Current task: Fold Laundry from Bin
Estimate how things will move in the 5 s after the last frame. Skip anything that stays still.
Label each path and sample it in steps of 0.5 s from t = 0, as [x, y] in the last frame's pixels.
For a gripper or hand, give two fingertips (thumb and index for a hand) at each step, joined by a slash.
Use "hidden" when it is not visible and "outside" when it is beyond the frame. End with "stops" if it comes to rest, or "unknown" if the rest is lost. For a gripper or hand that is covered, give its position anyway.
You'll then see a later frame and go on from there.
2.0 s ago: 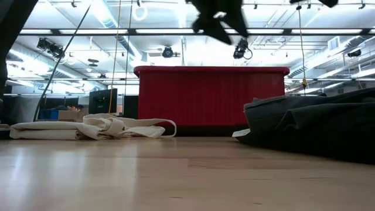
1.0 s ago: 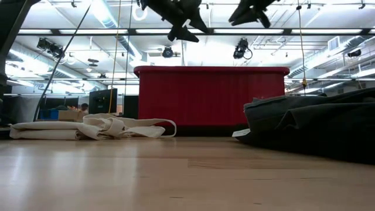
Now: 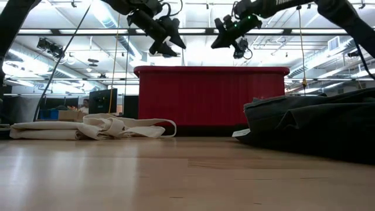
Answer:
gray t-shirt: hidden hidden hidden hidden hidden hidden hidden hidden hidden [203, 77] [225, 54]
human hand: outside outside outside outside [16, 32]/[32, 9] [41, 79]/[59, 44] [54, 12]/[85, 3] outside outside outside outside
robot's left gripper: [177, 56]/[186, 48] [176, 61]/[185, 53] [180, 65]/[188, 57] [180, 98]/[191, 91] [169, 107]/[180, 106] [166, 128]/[176, 129] [180, 114]/[181, 114] [193, 103]/[194, 103] [194, 85]/[195, 84] [196, 54]/[197, 53] [228, 22]/[228, 20]
robot's right gripper: [210, 46]/[211, 47] [217, 57]/[218, 58] [221, 64]/[224, 67] [218, 79]/[224, 84] [207, 66]/[212, 71] [207, 65]/[211, 71] [210, 65]/[214, 71] [211, 62]/[215, 69] [212, 65]/[216, 71] [224, 35]/[229, 40] outside/[251, 7]

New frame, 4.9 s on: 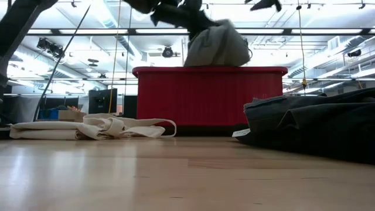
gray t-shirt: [217, 55] [257, 50] [293, 54] [313, 82] [317, 80] [318, 79] [318, 79] [306, 60] [256, 61] [211, 62] [167, 81]
robot's left gripper: [221, 28]/[221, 27] [254, 1]/outside [295, 24]/[297, 22] [327, 76]/[340, 68] [300, 39]/[327, 5] [271, 80]/[294, 59] [293, 82]/[304, 71] outside outside outside outside
robot's right gripper: [242, 4]/[247, 12] outside outside outside [294, 11]/[291, 28] [313, 59]/[310, 72] [292, 48]/[293, 59] [303, 23]/[293, 39] outside outside/[249, 11] outside

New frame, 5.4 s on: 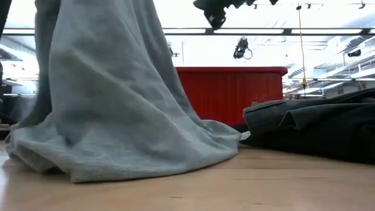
gray t-shirt: [118, 105] [155, 93] [192, 81] [210, 61] [200, 47] [198, 43] [202, 40] [199, 38] [198, 37] [208, 43] [217, 48]
robot's right gripper: outside/[196, 4] outside outside outside outside outside outside outside outside outside outside

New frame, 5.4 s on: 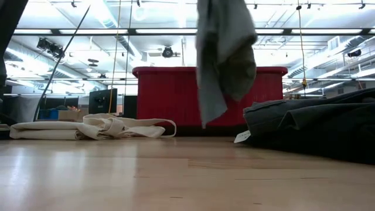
gray t-shirt: [224, 53] [213, 50] [201, 48] [208, 43] [199, 40] [194, 41] [196, 39] [193, 35] stops
robot's right gripper: outside outside outside outside/[219, 14] outside/[217, 2] outside outside outside outside [203, 1]/[206, 14] outside

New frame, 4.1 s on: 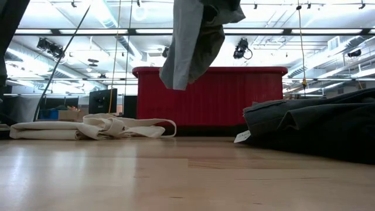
gray t-shirt: [197, 34] [194, 35] [195, 35] [197, 36] [198, 44] [255, 62] [274, 55] [280, 42] [273, 44] [257, 57] [255, 71]
robot's right gripper: outside [201, 2]/[204, 15] outside outside outside outside outside outside outside outside outside

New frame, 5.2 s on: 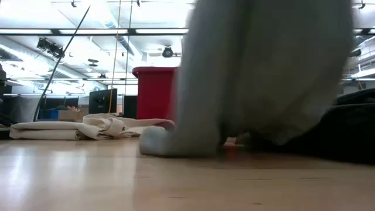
gray t-shirt: [258, 76] [288, 98] [292, 101] [295, 103] [296, 103] [296, 104] [296, 104] [281, 94] [267, 84] [259, 87] [267, 92]
robot's left gripper: outside outside outside outside outside outside [294, 12]/outside [317, 18]/[317, 12] outside outside [207, 18]/[207, 16]
robot's right gripper: outside outside outside outside outside outside outside outside outside outside [364, 33]/[363, 34]

